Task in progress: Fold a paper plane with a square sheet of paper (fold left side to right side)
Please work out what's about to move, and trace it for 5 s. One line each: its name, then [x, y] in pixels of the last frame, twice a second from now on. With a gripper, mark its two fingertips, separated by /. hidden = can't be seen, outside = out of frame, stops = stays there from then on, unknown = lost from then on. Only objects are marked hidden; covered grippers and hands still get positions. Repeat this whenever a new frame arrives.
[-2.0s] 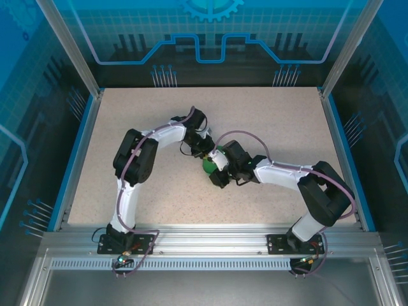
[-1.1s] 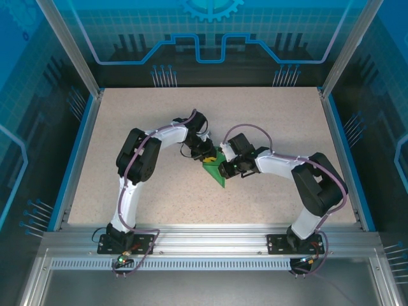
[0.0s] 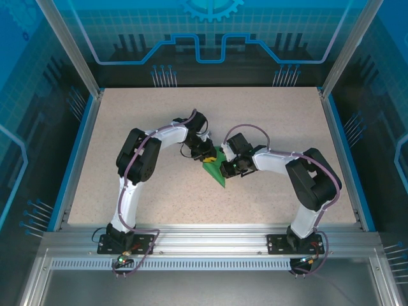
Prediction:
robot's left gripper: [213, 161]/[215, 160] [212, 160]/[216, 158] [208, 155]/[210, 155] [212, 166]/[214, 166] [210, 171]/[211, 170] stops
robot's right gripper: [223, 172]/[224, 172] [223, 173]/[225, 173] [224, 173]/[225, 173] [223, 173]/[225, 173] [224, 174]/[225, 173] [223, 173]/[225, 173] [223, 164]/[228, 163] [211, 179]/[213, 179] [214, 180]/[217, 180] [216, 181]/[218, 181] [219, 183]/[221, 183]

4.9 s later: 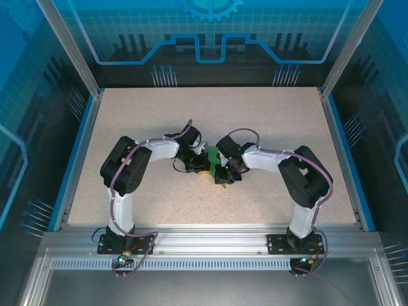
robot's left gripper: [209, 172]/[209, 172] [209, 172]/[209, 172] [209, 172]/[209, 172] [209, 172]/[209, 172] [214, 173]/[214, 173] [214, 176]/[214, 176] [213, 176]/[213, 176] [207, 172]/[207, 172] [196, 163]/[196, 163] [187, 160]/[194, 159] [188, 167]/[198, 162]
robot's right gripper: [218, 183]/[220, 183] [225, 188]/[227, 188] [226, 187]/[228, 187] [219, 181]/[221, 181] [221, 181]/[221, 181] [221, 181]/[221, 181] [221, 181]/[221, 181] [220, 180]/[220, 180] [221, 181]/[221, 181] [220, 174]/[225, 174] [226, 166]/[237, 164]

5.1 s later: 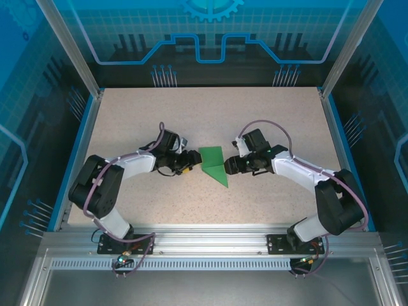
robot's left gripper: [192, 168]/[201, 163] [202, 169]/[208, 165] [206, 163]/[209, 161] [209, 159]/[212, 158] [206, 161]/[211, 158] [194, 151]/[202, 145] [201, 166]/[207, 162] [207, 166]/[213, 162] stops
robot's right gripper: [227, 168]/[238, 166] [225, 173]/[236, 170] [217, 182]/[227, 176] [215, 177]/[224, 172] [219, 176]/[222, 174] [217, 178]/[219, 177] [216, 178]/[217, 177] [217, 179]/[218, 179] [216, 180]/[218, 179] [215, 172]/[221, 171] [215, 170]/[220, 170]

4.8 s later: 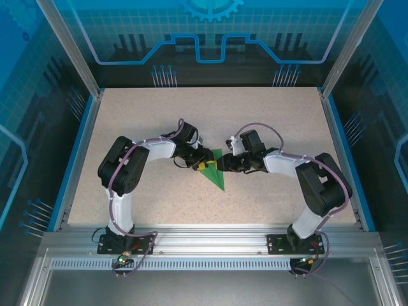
robot's right gripper: [216, 166]/[221, 167] [215, 170]/[217, 171] [218, 170]/[219, 170] [219, 170]/[220, 170] [218, 172]/[222, 172] [213, 174]/[218, 174] [215, 173]/[216, 173] [216, 170]/[220, 170] stops

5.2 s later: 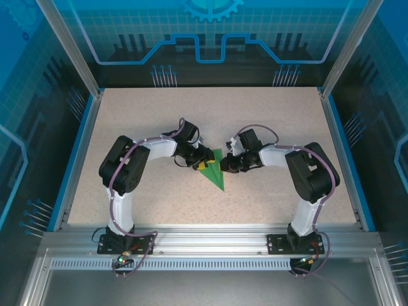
robot's left gripper: [207, 167]/[214, 162] [207, 167]/[214, 162] [207, 167]/[214, 162] [207, 167]/[214, 162] [204, 167]/[212, 162] [214, 158]/[214, 158] [215, 162]/[215, 162] [213, 165]/[213, 165] stops
robot's right gripper: [219, 169]/[220, 170] [221, 170]/[222, 170] [221, 170]/[222, 170] [222, 170]/[223, 170] [221, 170]/[222, 170] [221, 171]/[222, 171] [221, 171]/[222, 171] [221, 171]/[222, 171] [221, 170]/[222, 170] [222, 167]/[225, 167] [216, 179]/[219, 180]

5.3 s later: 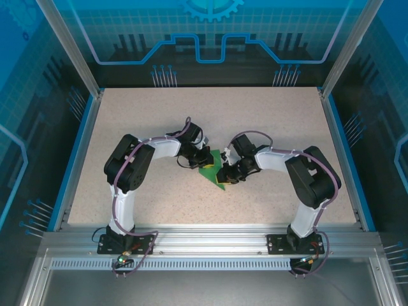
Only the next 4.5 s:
robot's left gripper: [213, 166]/[213, 166] [213, 166]/[213, 166] [213, 166]/[213, 166] [213, 167]/[213, 167] [213, 167]/[213, 167] [213, 167]/[213, 167] [212, 167]/[212, 167] [214, 168]/[214, 168] [216, 173]/[216, 173] [215, 174]/[215, 174]
robot's right gripper: [217, 182]/[219, 183] [218, 185]/[220, 185] [219, 187]/[221, 188] [222, 192]/[224, 192] [224, 191]/[225, 191] [220, 180]/[221, 180] stops

